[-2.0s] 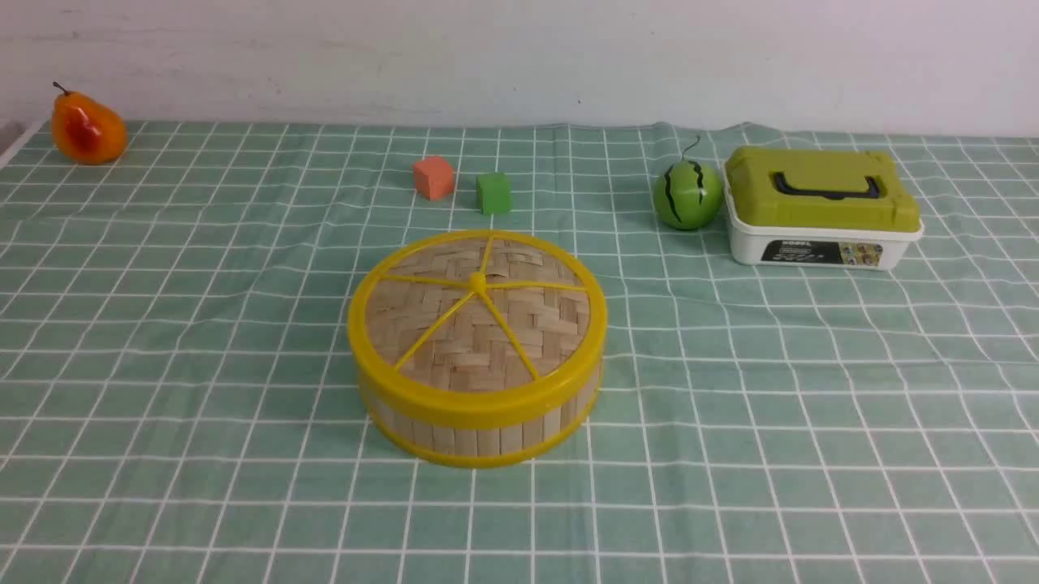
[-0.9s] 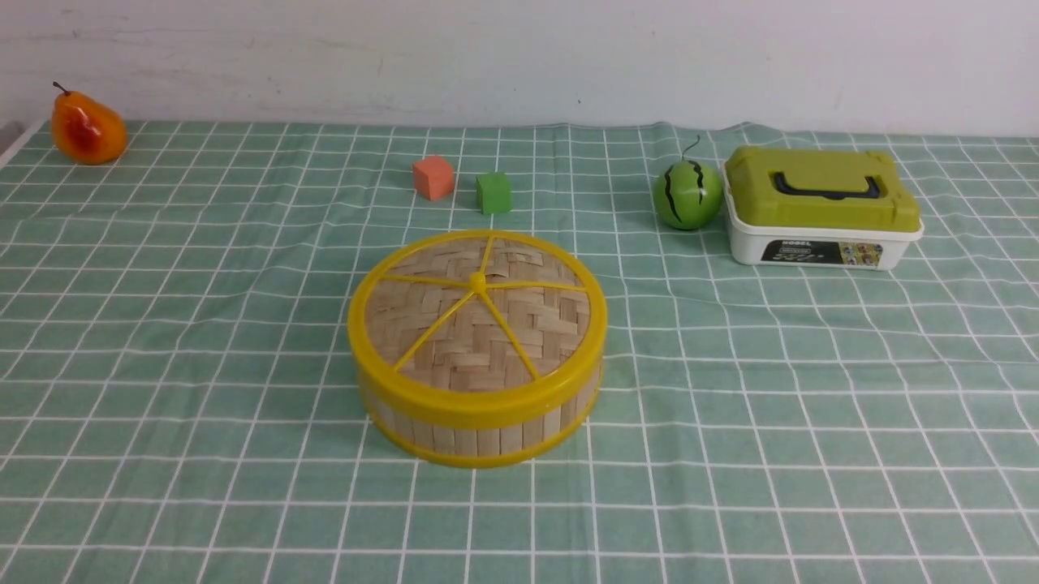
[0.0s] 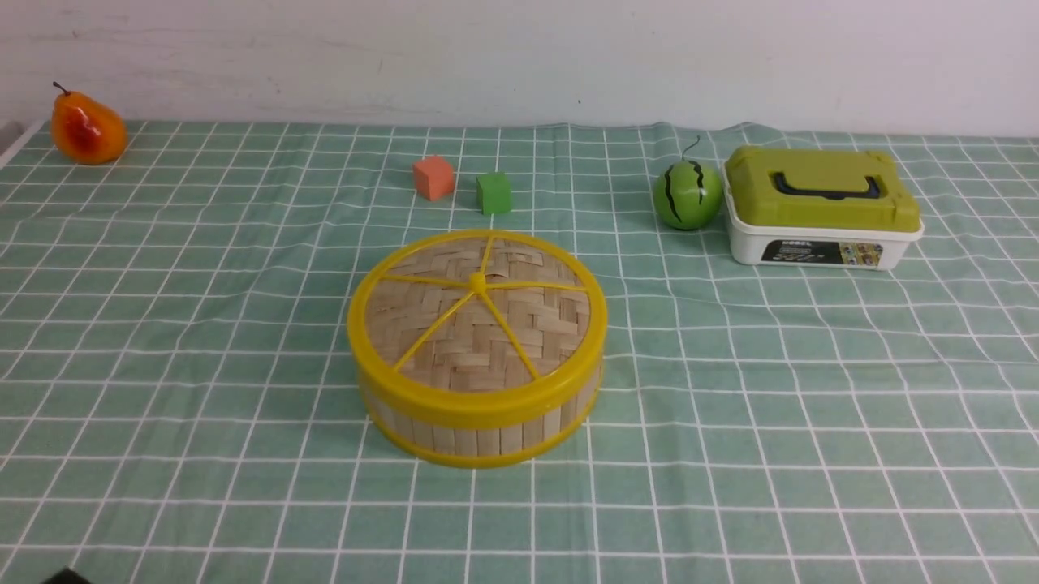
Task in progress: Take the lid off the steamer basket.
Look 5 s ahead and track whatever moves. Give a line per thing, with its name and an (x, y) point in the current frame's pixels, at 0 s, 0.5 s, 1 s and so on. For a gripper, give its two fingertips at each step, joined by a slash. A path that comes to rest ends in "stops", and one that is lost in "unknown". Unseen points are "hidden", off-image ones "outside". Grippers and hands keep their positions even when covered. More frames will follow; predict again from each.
yellow-rimmed woven steamer lid: (477, 321) (477, 321) (477, 321) (477, 321) (477, 321) (477, 321) (477, 321) (477, 321) (477, 321) (432, 225) (322, 177)
robot's left gripper: outside (7, 537)/outside outside (211, 337)/(211, 337) (413, 242)/(413, 242) (497, 244)/(523, 244) (442, 273)/(490, 274) (458, 289)/(496, 290) (472, 283)/(488, 283) (441, 167)/(459, 167) (129, 258)/(152, 258)

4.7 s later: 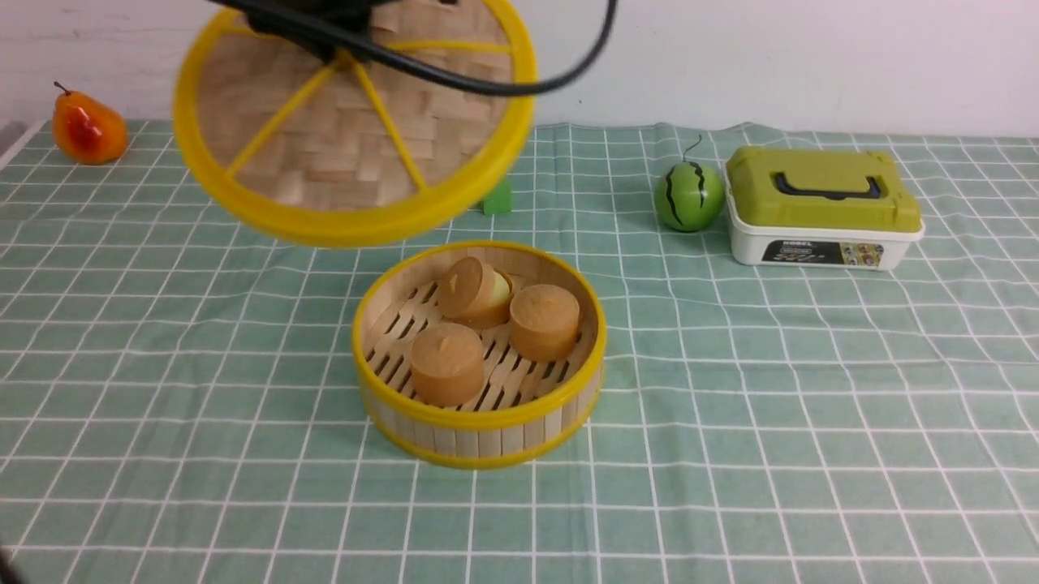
yellow-rimmed woven steamer lid: (354, 102) (300, 226) (246, 351) (214, 425) stops
robot's left gripper: (334, 39)/(356, 40) (137, 346)/(157, 346) (185, 380)/(234, 376) (166, 310)/(167, 310) (170, 475)/(170, 475) (58, 488)/(58, 488) (70, 558)/(70, 558) outside outside outside outside

